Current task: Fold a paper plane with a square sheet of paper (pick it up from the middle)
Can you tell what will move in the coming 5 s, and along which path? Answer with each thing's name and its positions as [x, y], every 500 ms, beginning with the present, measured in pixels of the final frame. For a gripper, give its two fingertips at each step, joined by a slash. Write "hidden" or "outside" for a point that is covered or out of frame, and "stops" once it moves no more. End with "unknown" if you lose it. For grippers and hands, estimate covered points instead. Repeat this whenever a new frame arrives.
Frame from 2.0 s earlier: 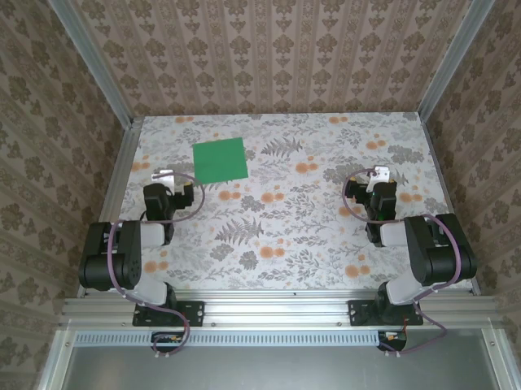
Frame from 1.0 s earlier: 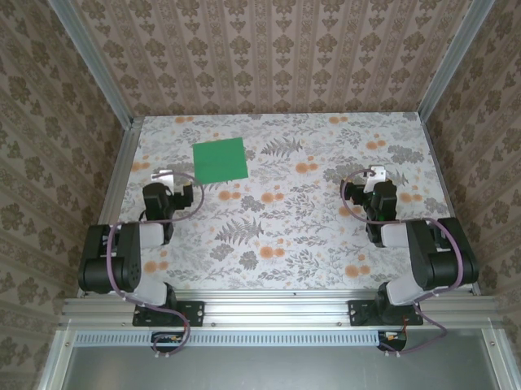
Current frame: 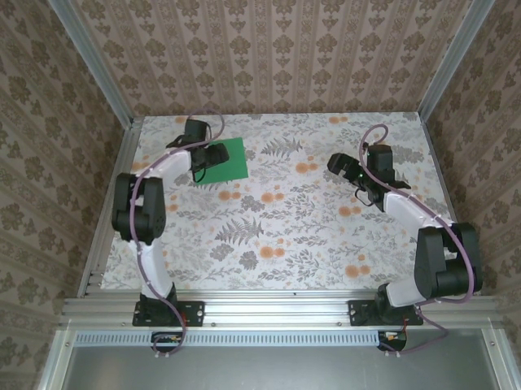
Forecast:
green paper sheet: [220, 160] [223, 163] [253, 192] [268, 213] [268, 213] [268, 213] [269, 215] [269, 216] stops
robot's left gripper: [203, 163]/[222, 156] [220, 175]/[238, 170] [249, 206]/[268, 202] [258, 221]/[279, 215] [224, 225]/[238, 215] [189, 223]/[201, 209] [184, 227]/[197, 211] [180, 229]/[198, 209] stops
robot's right gripper: [332, 161]/[353, 172] [322, 165]/[343, 176] [319, 165]/[340, 176] [308, 176]/[332, 184] [270, 205]/[294, 205] [244, 216]/[265, 206] [254, 243]/[272, 226] [258, 213]/[286, 207] [256, 216]/[283, 210] [256, 217]/[280, 213] [258, 217]/[278, 214]

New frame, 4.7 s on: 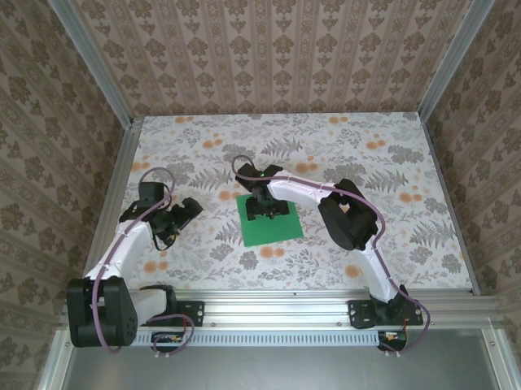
green paper sheet: [269, 216] [263, 219] [259, 217] [261, 214] [266, 218] stops
robot's left gripper: [178, 232]/[197, 212] [178, 232]/[197, 212] [189, 229]/[206, 211] [217, 224]/[231, 213] [238, 222]/[248, 216] [228, 221]/[238, 215] [219, 221]/[231, 214] [228, 220]/[239, 214] [236, 217]/[246, 211] [237, 218]/[248, 212] [247, 216]/[253, 213]
robot's right gripper: [257, 217]/[279, 214] [259, 216]/[275, 214] [246, 206]/[253, 208] [260, 208]/[266, 210] [268, 214]/[274, 217] stops

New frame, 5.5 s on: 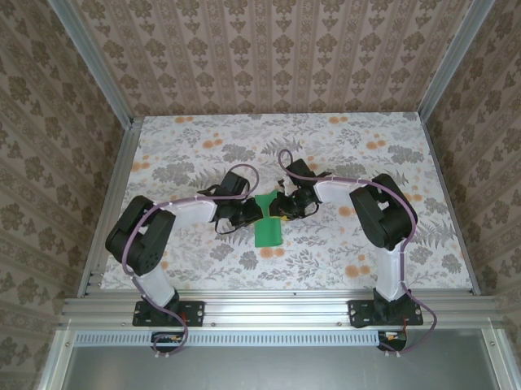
robot's right gripper: [271, 216]/[276, 217] [271, 216]/[276, 218] [270, 215]/[276, 217] [271, 216]/[276, 218] [272, 216]/[276, 218] [271, 216]/[277, 218] [271, 216]/[277, 218] [271, 216]/[277, 218] [279, 207]/[289, 210] [269, 217]/[272, 218] [276, 220]/[279, 221]

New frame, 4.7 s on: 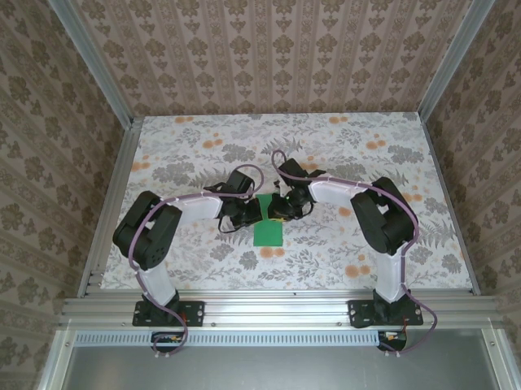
robot's right gripper: [270, 218]/[274, 219] [276, 219]/[279, 220] [276, 229]/[279, 230] [278, 236]/[280, 237] [280, 244]/[283, 244] [279, 231]/[282, 231] [274, 211]/[276, 212] [274, 204]/[277, 205] [274, 198]/[277, 200] [276, 193]/[278, 194] [275, 191]/[278, 192]

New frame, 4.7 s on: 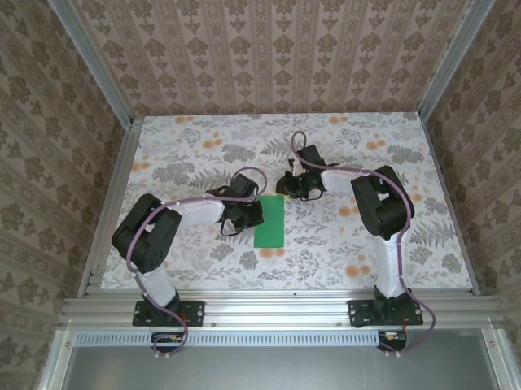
green paper sheet: [269, 221] [265, 222] [261, 223] stops
robot's left gripper: [259, 222]/[259, 222] [258, 222]/[258, 222] [251, 219]/[257, 215] [250, 205]/[254, 202] [263, 199]/[265, 198] [265, 202]/[266, 202] stops
robot's right gripper: [277, 191]/[279, 192] [273, 205]/[276, 206] [267, 212]/[269, 213] [263, 208]/[265, 208] [271, 208]/[274, 209] [265, 210]/[266, 211] [266, 218]/[267, 219] [266, 230]/[267, 231] [274, 246]/[276, 246] [267, 213]/[268, 214] [268, 219]/[269, 219]

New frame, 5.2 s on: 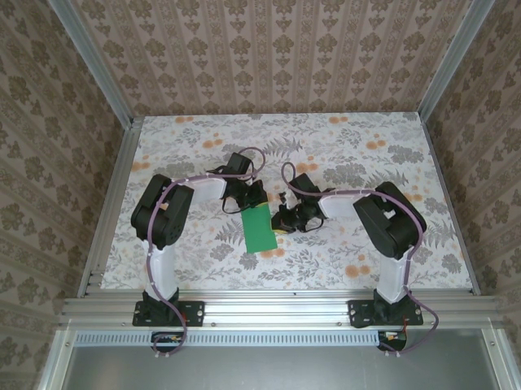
robot's left gripper: [265, 202]/[265, 202] [266, 202]/[266, 202] [269, 197]/[271, 197] [268, 203]/[269, 202] [269, 202]/[270, 201] [254, 186]/[260, 184] [207, 184]/[227, 174] [197, 221]/[217, 207] [226, 234]/[245, 222] [234, 239]/[252, 227] [235, 239]/[252, 228]
robot's right gripper: [271, 230]/[273, 231] [280, 252]/[281, 253] [270, 235]/[272, 236] [271, 237]/[272, 237] [273, 240]/[275, 241] [273, 242]/[275, 243] [256, 200]/[269, 199] [257, 207]/[269, 206] [265, 197]/[275, 201] [264, 194]/[273, 197] [266, 192]/[276, 194]

